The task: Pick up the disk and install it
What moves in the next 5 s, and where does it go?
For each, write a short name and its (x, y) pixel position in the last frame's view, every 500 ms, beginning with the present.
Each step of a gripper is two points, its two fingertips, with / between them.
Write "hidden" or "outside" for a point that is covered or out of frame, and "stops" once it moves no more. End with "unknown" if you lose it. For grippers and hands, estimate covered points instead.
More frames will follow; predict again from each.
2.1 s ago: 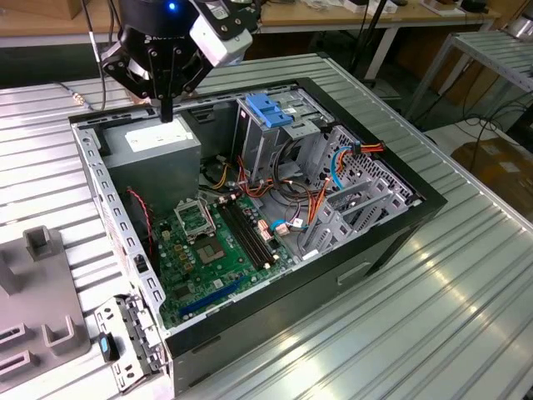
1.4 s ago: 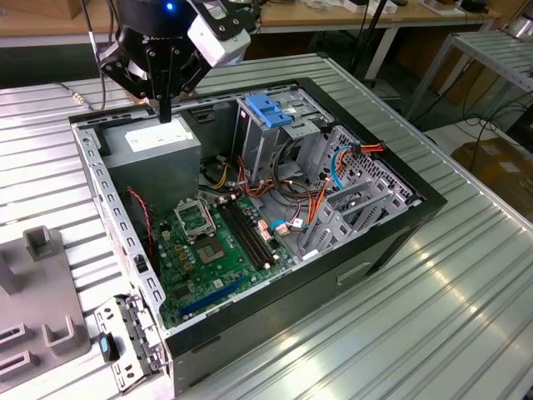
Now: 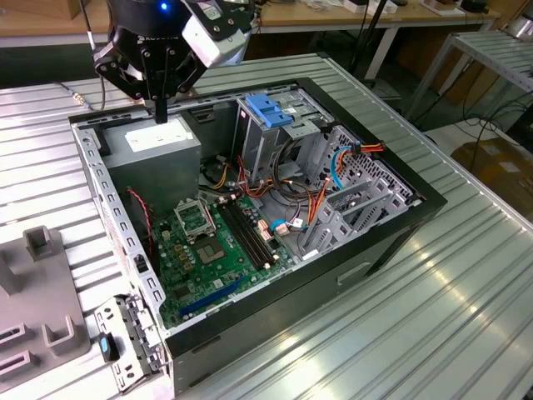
gripper: (164, 123)/(164, 123) (163, 123)/(163, 123) (162, 124)/(162, 124) (161, 124)/(161, 124) (160, 124)/(159, 124) (159, 124)/(158, 125) (157, 125)/(157, 125) (156, 125)/(155, 125) (154, 125)/(154, 126) stops

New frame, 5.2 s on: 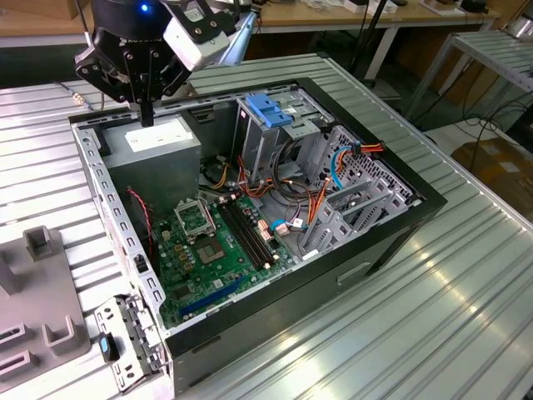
gripper: (151, 127)/(150, 127) (149, 127)/(148, 127) (147, 128)/(147, 128) (146, 128)/(146, 128) (145, 128)/(145, 128) (144, 129)/(143, 129) (142, 129)/(141, 129) (140, 130)/(139, 130) (138, 130)/(138, 130) stops

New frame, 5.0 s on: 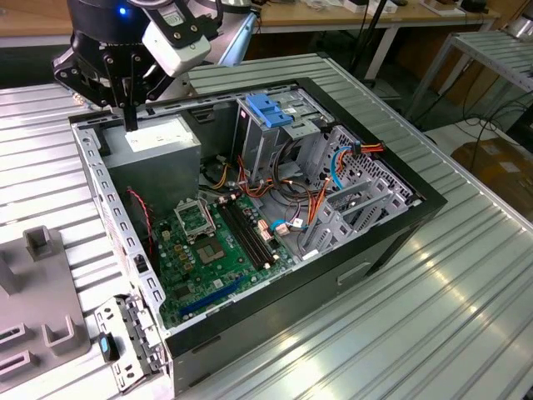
gripper: (135, 132)/(134, 132) (133, 132)/(132, 132) (129, 133)/(128, 133) (119, 134)/(119, 134) (109, 135)/(109, 135) (101, 137)/(100, 137) (93, 139)/(92, 139) (87, 140)/(87, 140) (82, 141)/(82, 141) (77, 142)/(76, 142) (73, 143)/(72, 143)

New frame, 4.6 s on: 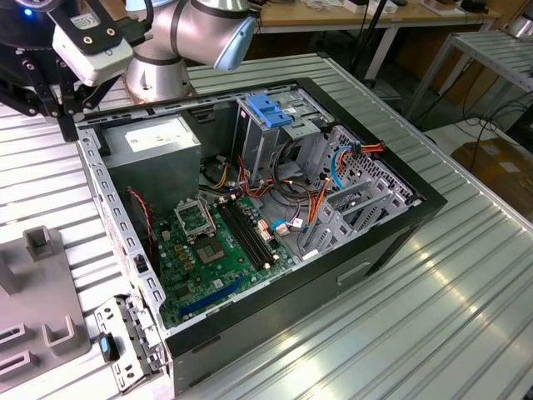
gripper: (76, 143)/(75, 143) (72, 143)/(72, 144) (68, 144)/(67, 144) (63, 145)/(63, 146) (59, 147)/(58, 147) (55, 147)/(54, 147) (51, 148)/(50, 148) (45, 150)/(44, 150) (36, 151)/(36, 151) (24, 153)/(23, 153) (6, 154)/(5, 154)

